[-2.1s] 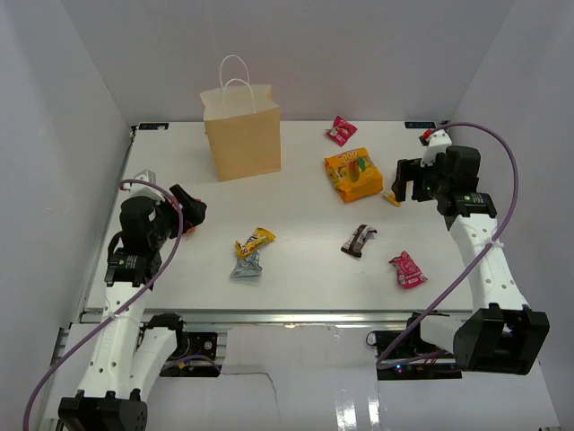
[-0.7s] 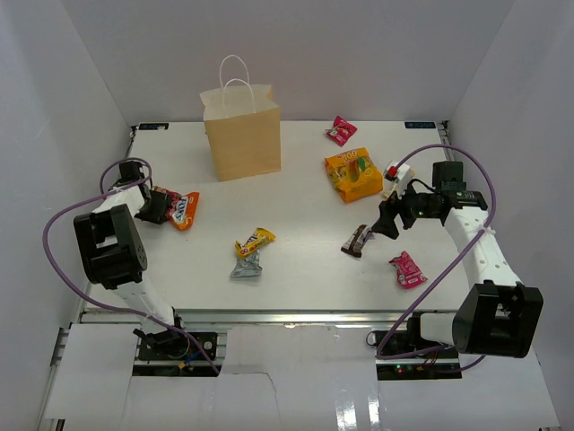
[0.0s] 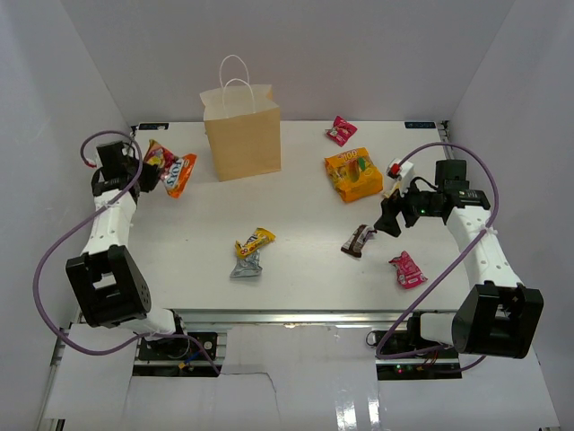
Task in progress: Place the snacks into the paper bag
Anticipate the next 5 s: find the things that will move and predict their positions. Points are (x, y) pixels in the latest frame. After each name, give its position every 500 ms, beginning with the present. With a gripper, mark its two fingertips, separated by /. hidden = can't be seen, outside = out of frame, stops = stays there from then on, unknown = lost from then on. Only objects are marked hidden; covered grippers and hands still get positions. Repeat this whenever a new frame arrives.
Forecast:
orange Fox's candy bag: (169, 168) (191, 62) (219, 66) hidden hidden hidden hidden hidden hidden hidden hidden
brown chocolate bar: (358, 241) (358, 241) (358, 241) (358, 241) (358, 241) (358, 241) (359, 238) (350, 200) (305, 111) (258, 72) (264, 71)
robot's left gripper: (161, 172)/(162, 169) (177, 71)/(179, 70) (207, 64)/(210, 64) (211, 86)/(229, 84) (185, 81)/(214, 75) (186, 187)/(211, 178) (212, 232)/(231, 221) (216, 237)/(236, 227) (219, 241)/(238, 232) (219, 245)/(238, 236) (220, 247)/(239, 238)
robot's right gripper: (374, 225)/(389, 207) (374, 225)/(389, 206) (375, 224)/(390, 205) (375, 224)/(391, 204) (352, 241)/(372, 230) (346, 239)/(370, 241) (354, 240)/(363, 241) (351, 221)/(352, 221) (305, 98)/(306, 98) (255, 88)/(255, 88) (262, 81)/(263, 80)

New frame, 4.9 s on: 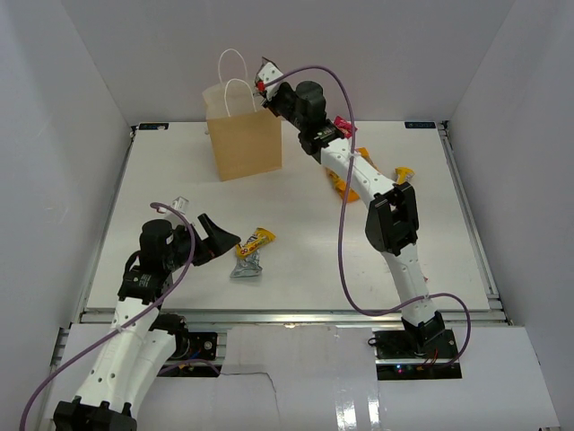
brown chocolate bar: (264, 75) (265, 60) (255, 65) (264, 59) (261, 64) (249, 81) hidden hidden hidden hidden hidden
yellow M&M's packet: (255, 242) (255, 242) (255, 242) (255, 242) (255, 242) (255, 242) (255, 242) (255, 242) (256, 239) (258, 199) (200, 73)
robot's left gripper: (220, 247)/(239, 238) (222, 248)/(240, 239) (223, 248)/(241, 239) (224, 249)/(242, 240) (225, 250)/(243, 240) (226, 250)/(244, 240) (228, 242)/(248, 234) (247, 229)/(271, 233) (251, 242)/(262, 248) (258, 205)/(264, 206) (189, 68)/(195, 65)
robot's right gripper: (261, 87)/(261, 86) (262, 71)/(262, 70) (253, 76)/(253, 76) (263, 68)/(263, 67) (258, 76)/(258, 76) (246, 94)/(248, 92) (251, 104)/(262, 90) (322, 157)/(331, 133) (350, 214)/(359, 190) (354, 216)/(364, 192) (355, 223)/(365, 199)

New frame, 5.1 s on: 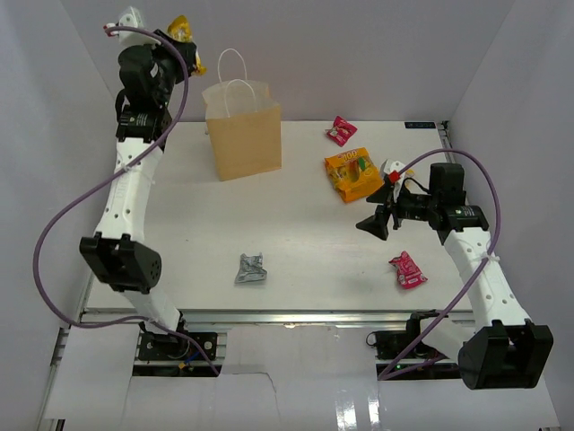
yellow M&M's packet: (187, 45) (218, 76) hidden hidden hidden hidden hidden hidden hidden hidden hidden
pink snack packet: (408, 270) (408, 270) (408, 270) (408, 270) (408, 269) (391, 226) (351, 134) (278, 70) (257, 73) hidden hidden
robot's left gripper: (188, 48)/(194, 44) (215, 78)/(222, 74) (205, 82)/(225, 72) (192, 181)/(215, 174) (209, 231)/(226, 220) (212, 233)/(229, 222) (217, 234)/(233, 224) (222, 241)/(235, 229) (223, 245)/(236, 233) (225, 250)/(238, 236) (234, 264)/(253, 247)
robot's right gripper: (356, 224)/(366, 199) (357, 233)/(368, 208) (370, 231)/(391, 217) (390, 262)/(406, 253) (398, 271)/(404, 268) (392, 246)/(393, 246) (349, 136)/(349, 136) (275, 70)/(275, 69) (256, 72)/(256, 72) (245, 87)/(256, 79) (291, 112)/(306, 96)

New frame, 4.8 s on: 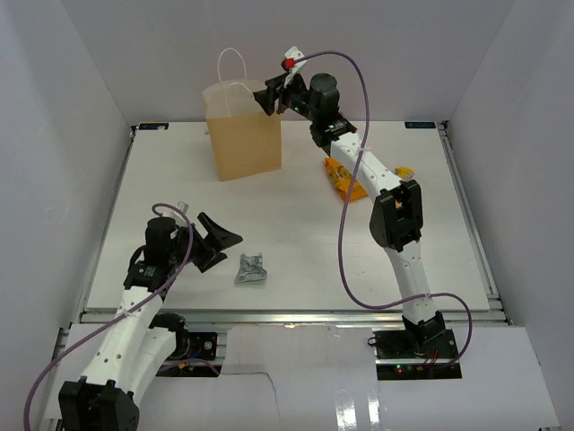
silver snack packet: (251, 268) (252, 268) (251, 261) (244, 213) (218, 108) (234, 106) hidden hidden hidden hidden hidden
large orange mango candy bag: (353, 175) (353, 175) (353, 175) (353, 175) (353, 175) (353, 175) (353, 175) (353, 175) (354, 181) (351, 201) (347, 216)
robot's left gripper: (226, 255)/(241, 238) (241, 265)/(264, 255) (248, 261)/(256, 260) (241, 215)/(247, 213) (195, 72)/(199, 67) (214, 94)/(224, 80) (197, 98)/(217, 84) (204, 181)/(224, 175) (254, 215)/(269, 205) (295, 215)/(313, 207) (313, 217)/(332, 210)
robot's right gripper: (254, 93)/(267, 81) (334, 188)/(345, 168) (354, 233)/(364, 214) (357, 231)/(368, 211) (357, 233)/(368, 213) (357, 221)/(371, 207) (359, 171)/(383, 171) (351, 159)/(373, 158) (350, 171)/(363, 168) (351, 194)/(354, 193) (348, 206)/(350, 205)

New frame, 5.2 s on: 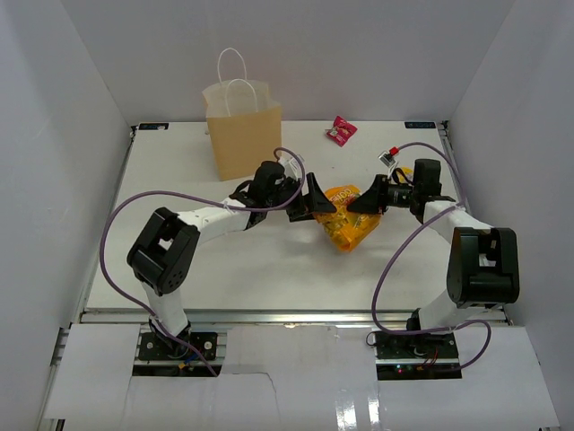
large orange mango candy bag: (346, 217) (343, 216) (291, 160) (257, 78) (236, 38) hidden hidden hidden hidden hidden hidden
yellow snack bar: (398, 186) (398, 186) (398, 186) (398, 186) (398, 186) (398, 186) (398, 186) (398, 186) (401, 185) (373, 149) (315, 86)
robot's left gripper: (318, 216)/(336, 209) (328, 213)/(333, 210) (296, 176)/(300, 176) (242, 58)/(247, 60) (228, 38)/(233, 40) (212, 55)/(217, 56) (198, 52)/(224, 58) (175, 99)/(205, 101) (187, 181)/(212, 178) (204, 214)/(223, 210) (209, 222)/(226, 221)
robot's right gripper: (346, 206)/(347, 205) (342, 204)/(344, 203) (361, 175)/(368, 163) (366, 195)/(373, 182) (365, 205)/(372, 192) (364, 212)/(372, 199) (375, 200)/(393, 191) (394, 187)/(418, 194) (395, 189)/(405, 193) (389, 167)/(393, 167) (307, 91)/(310, 88)

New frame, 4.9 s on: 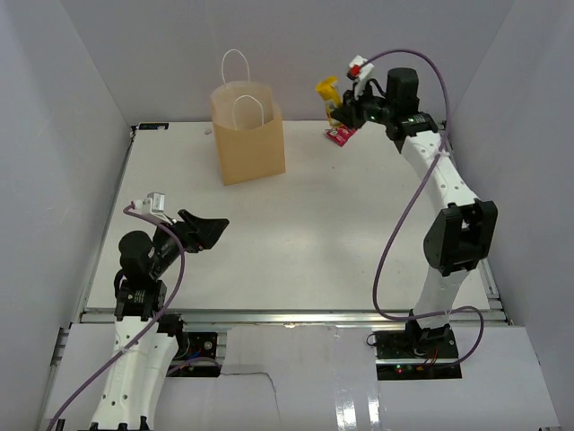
yellow snack bar: (331, 101) (280, 63) (259, 81) (259, 113) (260, 121) stops
red snack packet: (341, 131) (341, 131) (341, 131) hidden (341, 131) (341, 131) (341, 131) (345, 137) (352, 173) (357, 199) (358, 202)
robot's left gripper: (209, 221)/(226, 219) (208, 224)/(226, 222) (209, 226)/(226, 224) (210, 225)/(227, 222) (211, 225)/(228, 221) (213, 225)/(230, 218) (214, 224)/(230, 216) (214, 223)/(230, 216) (215, 223)/(229, 214) (253, 240)/(264, 221) (262, 243)/(274, 225)
robot's right gripper: (332, 113)/(335, 110) (275, 75)/(279, 72) (253, 81)/(261, 75) (257, 88)/(275, 75) (315, 108)/(335, 100) (320, 147)/(337, 131) (331, 141)/(342, 128) (341, 142)/(341, 142) (343, 150)/(344, 150) (329, 202)/(333, 195) (363, 207)/(389, 202)

